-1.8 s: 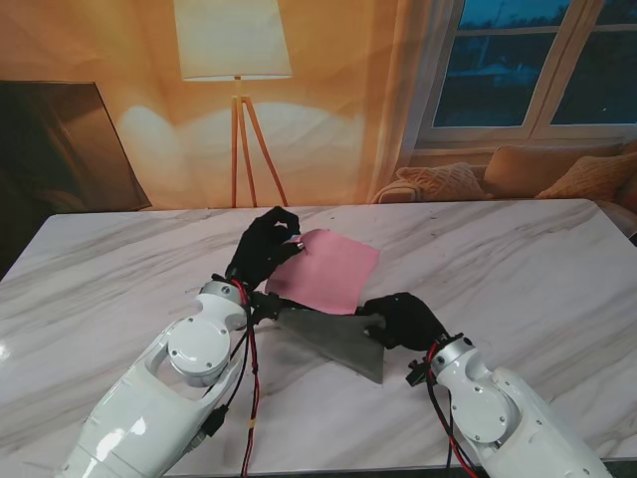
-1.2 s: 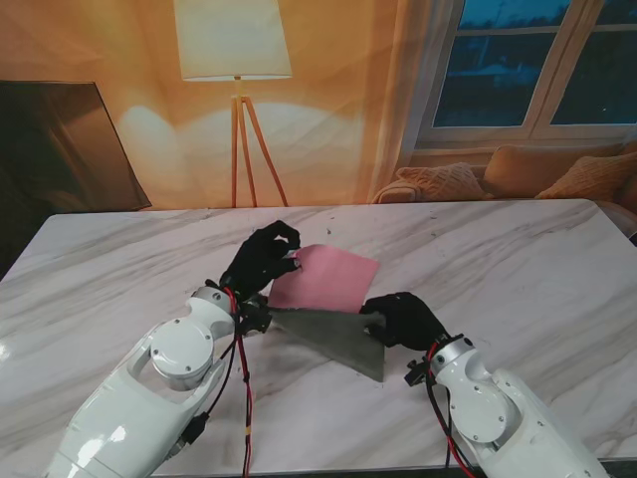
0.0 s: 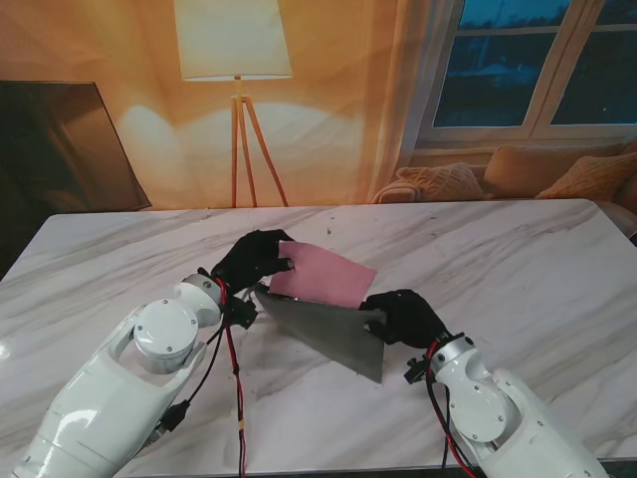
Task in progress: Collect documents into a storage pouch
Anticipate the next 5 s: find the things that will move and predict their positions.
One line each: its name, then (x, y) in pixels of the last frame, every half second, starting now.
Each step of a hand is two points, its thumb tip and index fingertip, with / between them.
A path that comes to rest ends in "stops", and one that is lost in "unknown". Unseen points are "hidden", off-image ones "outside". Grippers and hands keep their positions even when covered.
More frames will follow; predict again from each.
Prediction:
pink paper sheet: (320, 282) (319, 285) (319, 285) (320, 277) (319, 276) (317, 279) (317, 284) (318, 284) (324, 282) (330, 279) (339, 280)
gray zipper pouch: (326, 332) (327, 329) (328, 328) (326, 327) (325, 327) (325, 326) (326, 326) (329, 325) (333, 323) (338, 325) (341, 319)
left robot hand: (292, 264)/(294, 249) (288, 272)/(290, 257) (284, 278)/(285, 258) (281, 267)/(288, 241) (296, 249)/(307, 234) (295, 254)/(304, 243) (300, 260)/(308, 252) (300, 266)/(307, 254) (304, 263)/(309, 251) (311, 264)/(312, 249) (318, 268)/(321, 251)
right robot hand: (365, 326)/(359, 308) (368, 324)/(361, 305) (370, 323)/(363, 302) (368, 323)/(362, 302) (367, 324)/(361, 303) (367, 323)/(362, 303) (369, 323)/(362, 303) (371, 322)/(365, 303) (370, 313)/(370, 297) (378, 315)/(376, 297) (386, 313)/(383, 291)

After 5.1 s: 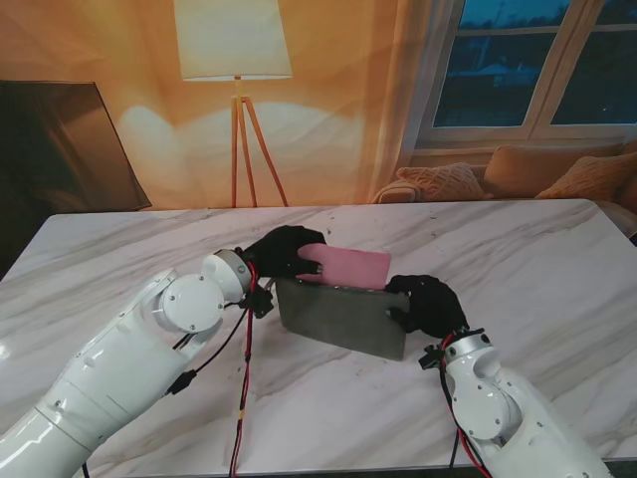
left robot hand: (320, 269)/(323, 252) (321, 268)/(323, 248) (321, 273)/(324, 251) (321, 276)/(327, 252) (319, 273)/(324, 251) (333, 260)/(342, 238) (338, 254)/(344, 237) (338, 254)/(345, 240) (342, 272)/(351, 253) (340, 267)/(345, 249) (340, 280)/(344, 261)
right robot hand: (388, 312)/(385, 289) (392, 305)/(387, 285) (394, 303)/(387, 283) (393, 304)/(388, 284) (393, 305)/(388, 283) (392, 305)/(388, 284) (394, 303)/(388, 281) (399, 301)/(391, 277) (404, 299)/(396, 281) stops

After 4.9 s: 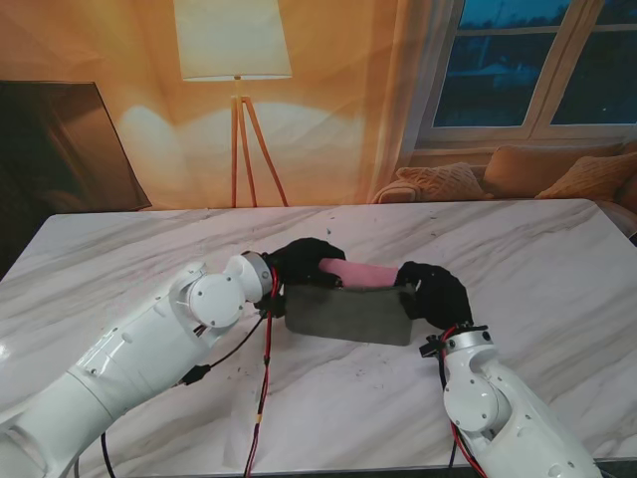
pink paper sheet: (349, 289) (349, 288) (348, 292) (348, 300) (347, 304) (347, 305) (346, 307) (346, 308) (346, 310) (346, 313) (345, 317)
left robot hand: (340, 283)/(344, 262) (334, 266)/(343, 258) (330, 269)/(338, 263) (330, 277)/(338, 269) (327, 279)/(334, 272) (322, 279)/(329, 272) (324, 279)/(336, 264) (324, 285)/(338, 261) (322, 289)/(338, 261) (318, 284)/(332, 253) (295, 270)/(307, 245)

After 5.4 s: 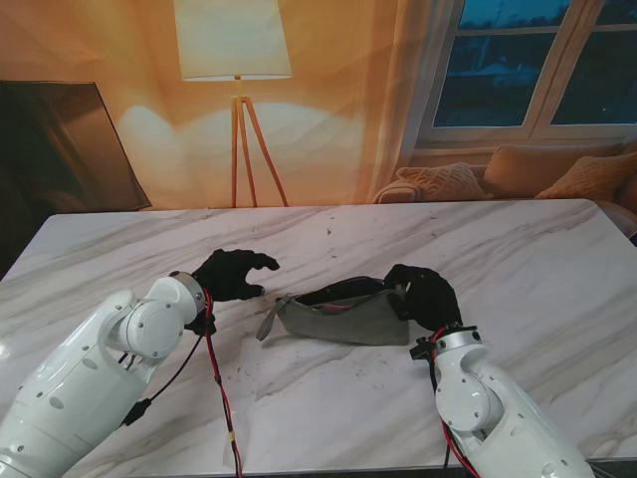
pink paper sheet: (345, 318) (345, 317) (344, 317) (344, 317) (344, 316) (344, 311) (343, 303) hidden hidden hidden hidden
gray zipper pouch: (345, 313) (345, 312) (344, 312) (344, 312) (344, 311) (344, 308) (341, 301) (338, 298) (339, 295) (344, 294) (347, 294)
left robot hand: (263, 291)/(278, 267) (266, 313)/(284, 284) (273, 321)/(290, 292) (280, 323)/(297, 297) (286, 318)/(296, 296) (291, 310)/(295, 285) (290, 300)/(292, 275) (288, 297)/(291, 271) (290, 293)/(293, 268) (295, 291)/(298, 267) (296, 292)/(300, 268)
right robot hand: (389, 298)/(384, 283) (388, 296)/(383, 282) (388, 296)/(383, 282) (387, 296)/(382, 282) (386, 296)/(381, 282) (387, 295)/(383, 279) (389, 295)/(383, 275) (362, 314)/(353, 294) (337, 332)/(325, 310) (319, 345)/(304, 318) (311, 344)/(301, 316)

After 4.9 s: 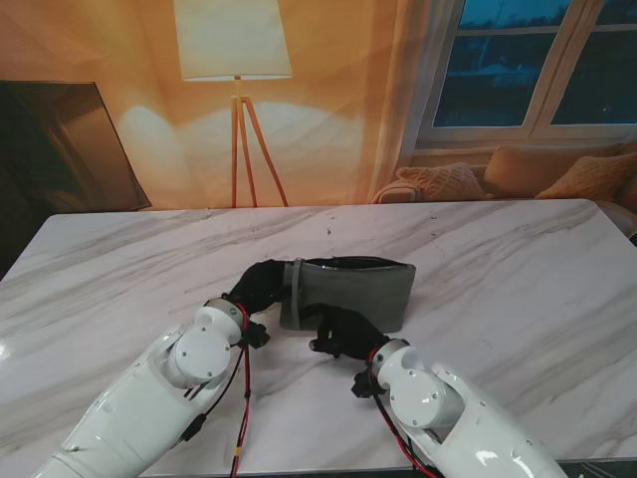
gray zipper pouch: (346, 294) (348, 295) (344, 298) (342, 302) (341, 306) (340, 308) (336, 310) (332, 310) (325, 307) (322, 302) (320, 296)
left robot hand: (296, 292)/(300, 268) (297, 294)/(300, 269) (296, 297)/(296, 273) (295, 303)/(292, 278) (294, 309)/(290, 282) (294, 313)/(288, 285) (289, 313)/(283, 285) (282, 310)/(275, 282) (275, 305)/(268, 278) (273, 300)/(265, 274) (272, 292)/(265, 266)
right robot hand: (312, 345)/(301, 316) (309, 344)/(304, 319) (312, 342)/(312, 326) (326, 309)/(335, 305) (340, 273)/(354, 282) (351, 241)/(372, 258) (371, 233)/(393, 253) (401, 227)/(423, 248) (432, 228)/(452, 249) (434, 230)/(449, 246) (421, 235)/(426, 231)

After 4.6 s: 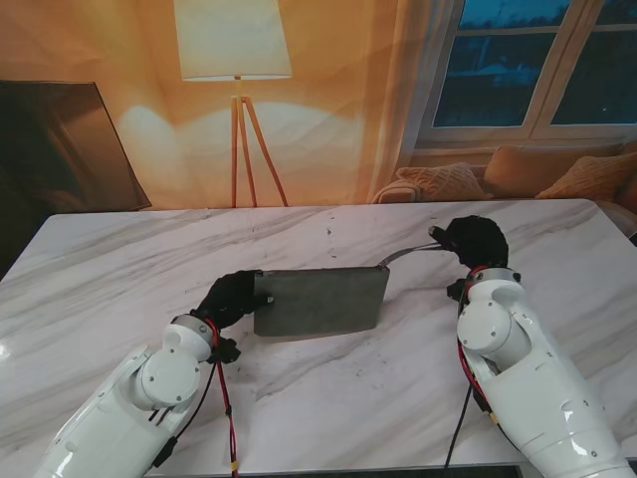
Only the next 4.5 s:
gray zipper pouch: (320, 301) (320, 294) (316, 288) (309, 282) (305, 295) (301, 308) (299, 318) stops
left robot hand: (272, 299)/(264, 273) (272, 289)/(265, 263) (271, 278)/(264, 255) (269, 267)/(261, 248) (258, 283)/(247, 262) (246, 299)/(233, 276) (233, 313)/(219, 286) (248, 310)/(239, 278) (263, 308)/(259, 271) (272, 307)/(271, 267)
right robot hand: (432, 231)/(445, 246) (418, 236)/(420, 226) (418, 242)/(418, 219) (426, 247)/(428, 221) (411, 262)/(412, 238) (396, 278)/(396, 255) (382, 292)/(381, 269) (377, 298)/(374, 268) (371, 305)/(367, 268) (368, 309)/(363, 268)

